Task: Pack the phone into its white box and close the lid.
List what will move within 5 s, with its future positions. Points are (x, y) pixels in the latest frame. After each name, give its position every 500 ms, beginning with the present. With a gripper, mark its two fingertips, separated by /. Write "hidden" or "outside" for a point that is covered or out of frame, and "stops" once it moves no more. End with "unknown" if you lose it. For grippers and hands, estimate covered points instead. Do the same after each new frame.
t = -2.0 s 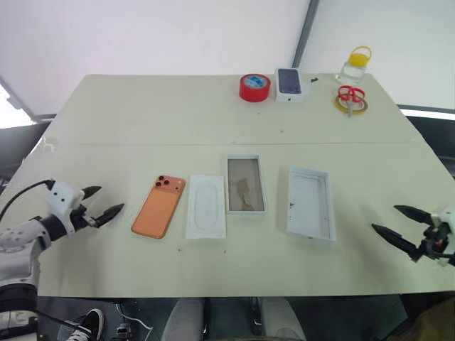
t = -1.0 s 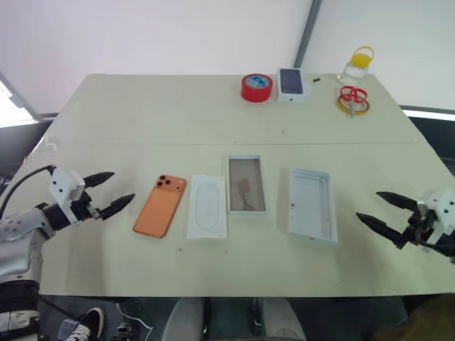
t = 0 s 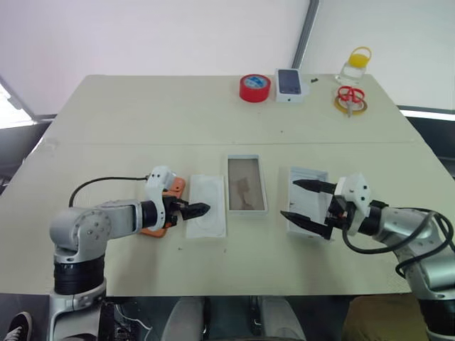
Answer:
white insert tray: (207, 207) (210, 206) (215, 212) (208, 195) (202, 177) (204, 161) (207, 158) (217, 166) (229, 177) (230, 186) (229, 189)
white box base with brown interior: (247, 185) (247, 185) (252, 185) (251, 185) (250, 185) (242, 185) (232, 187) (231, 190) stops
left gripper: (204, 207)/(210, 207) (212, 201)/(217, 198) (203, 209)/(205, 207) (196, 193)/(198, 192) (190, 177)/(191, 175) (191, 162)/(192, 160) (194, 159)/(196, 157) (203, 167)/(205, 165) (216, 176)/(218, 174) (221, 177)/(224, 174) (206, 168)/(214, 167)
right gripper: (292, 182)/(280, 212) (290, 183)/(278, 212) (293, 180)/(280, 209) (275, 189)/(267, 214) (253, 200)/(251, 219) (238, 206)/(237, 215) (226, 212)/(225, 216) (239, 205)/(237, 217) (266, 187)/(263, 212) (266, 179)/(260, 204) (249, 175)/(245, 192)

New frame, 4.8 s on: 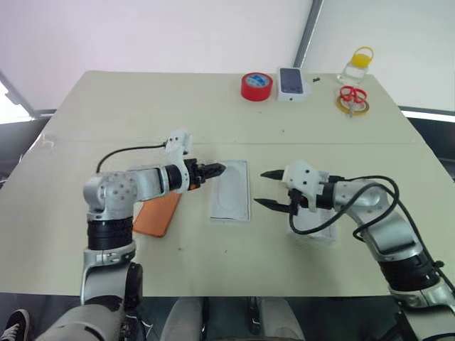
left gripper: (222, 170)/(226, 167) (183, 163)/(195, 168) (154, 169)/(169, 173) (150, 170)/(165, 174) (142, 180)/(151, 180) (138, 194)/(144, 192) (141, 203)/(146, 202) (145, 203)/(150, 200) (147, 202)/(153, 199) (153, 202)/(158, 200) (160, 202)/(164, 200)
right gripper: (259, 175)/(253, 199) (233, 177)/(232, 182) (227, 185)/(227, 186) (226, 196)/(226, 198) (223, 194)/(223, 195) (196, 187)/(196, 189) (174, 197)/(174, 199) (174, 205)/(174, 207) stops

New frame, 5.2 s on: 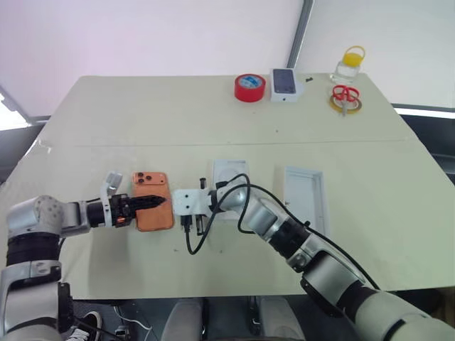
orange phone: (153, 201) (155, 198) (156, 195) (163, 190) (166, 179) (167, 180) (174, 178) (186, 176) (199, 181) (206, 183) (211, 184)
white insert tray: (229, 190) (229, 190) (229, 190) (229, 190) (229, 190) (230, 189) (225, 189) (217, 188) (212, 187) stops
white box base with brown interior: (230, 191) (230, 191) (230, 191) (230, 191) (230, 191) (230, 190) (225, 190) (217, 189) (212, 188) stops
left gripper: (163, 202)/(166, 200) (160, 201)/(164, 199) (161, 200)/(164, 198) (168, 198)/(170, 196) (171, 186)/(173, 184) (172, 187)/(175, 185) (180, 186)/(182, 183) (191, 183)/(194, 181) (204, 188)/(207, 186) (214, 189)/(218, 187) (217, 191)/(223, 189)
right gripper: (173, 204)/(173, 206) (172, 197)/(172, 199) (169, 189)/(169, 191) (180, 180)/(179, 189) (223, 210)/(223, 224) (224, 215)/(224, 221) (218, 213)/(218, 224) (208, 208)/(208, 229) (218, 201)/(218, 225) (232, 198)/(231, 221) (231, 196)/(229, 219)

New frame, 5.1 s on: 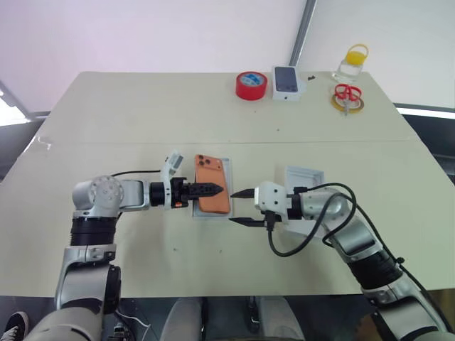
orange phone: (212, 184) (214, 187) (216, 187) (218, 187) (233, 189) (256, 193) (278, 197) (275, 202) (256, 197) stops
white insert tray: (213, 188) (215, 188) (216, 188) (219, 188) (234, 189) (255, 192) (277, 195) (264, 192) (255, 198) stops
white box base with brown interior: (213, 189) (215, 189) (216, 189) (219, 189) (233, 191) (255, 193) (276, 196) (262, 193) (255, 199) stops
white box lid: (310, 205) (310, 205) (310, 205) (310, 205) (315, 206) (325, 209) (334, 212) stops
left gripper: (218, 191)/(224, 189) (205, 190)/(211, 189) (198, 185)/(202, 183) (192, 182)/(195, 181) (214, 181)/(216, 181) (247, 180)/(249, 180) (279, 180)/(281, 180) (254, 177)/(257, 177) (234, 194)/(236, 194) (235, 199)/(237, 199) (234, 206)/(236, 206)
right gripper: (230, 196)/(228, 219) (227, 198)/(225, 221) (229, 193)/(228, 207) (233, 187)/(232, 190) (244, 190)/(244, 192) (260, 198)/(260, 199) (276, 206)/(276, 207) (280, 202)/(280, 204) (271, 198)/(271, 200) (265, 196)/(265, 199) (265, 195)/(265, 197)

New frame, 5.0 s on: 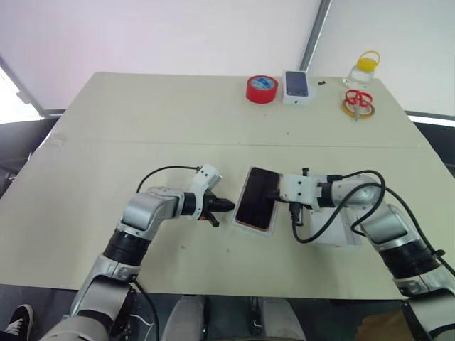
orange phone: (257, 198) (257, 198) (257, 198) (258, 198) (255, 197) (248, 195) (253, 191) (259, 191) (259, 193) (259, 198) (259, 200)
left gripper: (234, 206)/(236, 206) (227, 203)/(229, 203) (218, 200)/(220, 200) (224, 197)/(226, 197) (235, 193)/(237, 193) (238, 192)/(240, 193) (249, 181)/(251, 182) (256, 173)/(259, 174) (262, 170)/(264, 171) (253, 169)/(256, 169) (235, 169)/(237, 170)
right gripper: (265, 195)/(265, 197) (266, 195)/(266, 197) (268, 195)/(268, 197) (271, 194)/(271, 196) (273, 192)/(273, 194) (261, 200)/(261, 201) (257, 205)/(257, 206) (265, 203)/(265, 205) (272, 201)/(272, 203) (277, 200)/(277, 202) (284, 199)/(284, 200)

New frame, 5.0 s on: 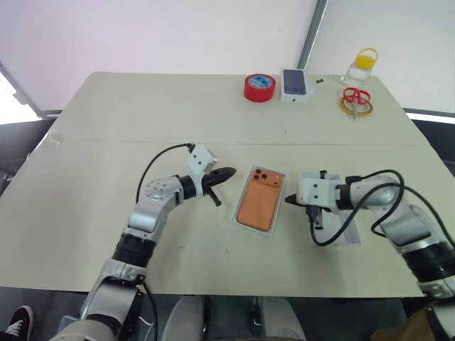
orange phone: (259, 200) (265, 201) (284, 205) (290, 205) stops
white insert tray: (259, 199) (265, 200) (285, 205) (291, 205) stops
white box base with brown interior: (259, 201) (265, 202) (285, 207) (291, 207) stops
white box lid: (332, 211) (334, 211) (343, 210) (351, 210) (359, 210) (364, 210) (364, 210) (364, 209) (362, 209) (362, 201) (361, 189)
left gripper: (235, 169)/(237, 170) (239, 195)/(241, 196) (262, 207)/(264, 208) (263, 200)/(265, 202) (242, 186)/(245, 194) (221, 175)/(230, 198) (211, 191)/(219, 224) (213, 201)/(219, 236) (214, 202)/(221, 239) (215, 201)/(223, 237) (215, 198)/(223, 234)
right gripper: (284, 199)/(284, 200) (284, 200)/(284, 201) (300, 200)/(300, 202) (310, 202)/(310, 206) (322, 199)/(319, 210) (338, 189)/(327, 209) (331, 209)/(322, 210) (330, 211)/(322, 209) (336, 214)/(331, 212) (337, 206)/(334, 205) (336, 192)/(333, 190)

